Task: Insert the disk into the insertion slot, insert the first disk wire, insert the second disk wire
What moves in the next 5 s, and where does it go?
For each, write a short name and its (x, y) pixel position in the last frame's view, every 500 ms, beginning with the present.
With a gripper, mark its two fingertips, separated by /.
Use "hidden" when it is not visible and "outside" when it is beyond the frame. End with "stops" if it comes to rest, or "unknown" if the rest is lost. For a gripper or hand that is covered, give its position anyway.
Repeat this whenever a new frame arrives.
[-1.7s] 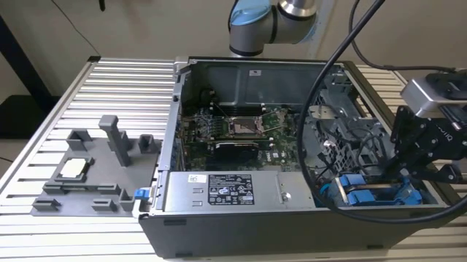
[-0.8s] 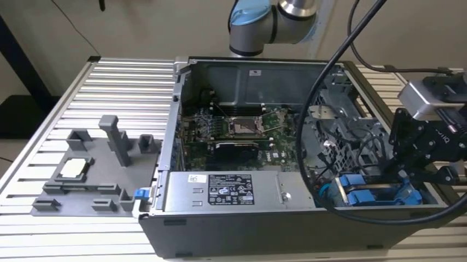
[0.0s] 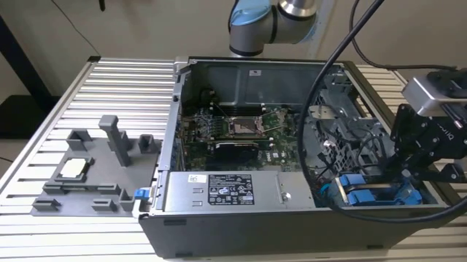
gripper: (387, 167)/(393, 176) (391, 163)/(397, 172) (393, 160)/(399, 170) (397, 156)/(403, 166) (401, 152)/(407, 161) (405, 147)/(411, 157) (404, 146)/(411, 156) (399, 139)/(405, 148) (393, 132)/(399, 141) (389, 130)/(394, 139) (378, 130)/(384, 139)

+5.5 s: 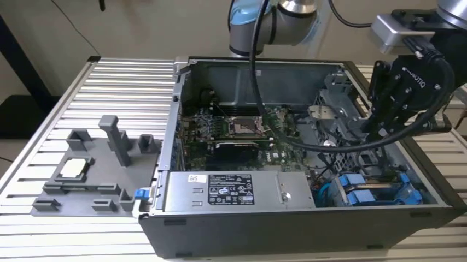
gripper: (367, 131)/(372, 139) (362, 131)/(367, 139) (360, 131)/(365, 140) (358, 133)/(362, 142) (354, 135)/(358, 144) (352, 136)/(357, 144) (350, 136)/(355, 144) (349, 138)/(354, 146) stops

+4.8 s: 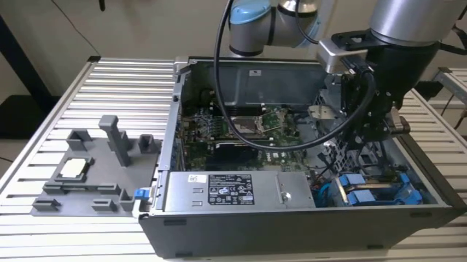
black disk cable connector: (353, 140) (352, 141) (352, 141) (352, 141) (352, 141) (353, 145) (355, 151) (357, 156) (360, 162) stops
gripper: (347, 139)/(352, 147) (347, 139)/(352, 147) (348, 141)/(351, 145) (349, 142)/(351, 145) (349, 142)/(351, 144) (349, 142)/(351, 145) (352, 147)/(354, 150) (357, 155)/(359, 158) (362, 164)/(364, 167) (366, 170)/(369, 173) (363, 163)/(364, 166)

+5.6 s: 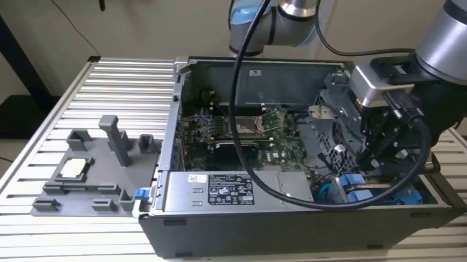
black disk cable connector: (362, 162) (367, 163) (369, 163) (369, 163) (369, 164) (369, 163) (369, 163) (369, 165) (369, 167) stops
gripper: (364, 163)/(366, 166) (369, 165)/(371, 168) (373, 167)/(374, 170) (372, 165)/(373, 168) (373, 166)/(375, 170) stops

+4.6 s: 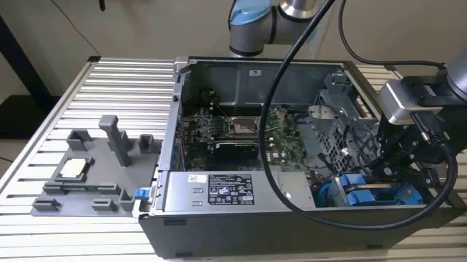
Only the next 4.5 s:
gripper: (375, 168)/(377, 171) (375, 169)/(377, 172) (375, 170)/(376, 173) (374, 171)/(376, 174) (374, 171)/(375, 174) (373, 171)/(375, 175) (374, 167)/(378, 175) (380, 160)/(384, 168) (388, 151)/(392, 159) (390, 148)/(395, 156)

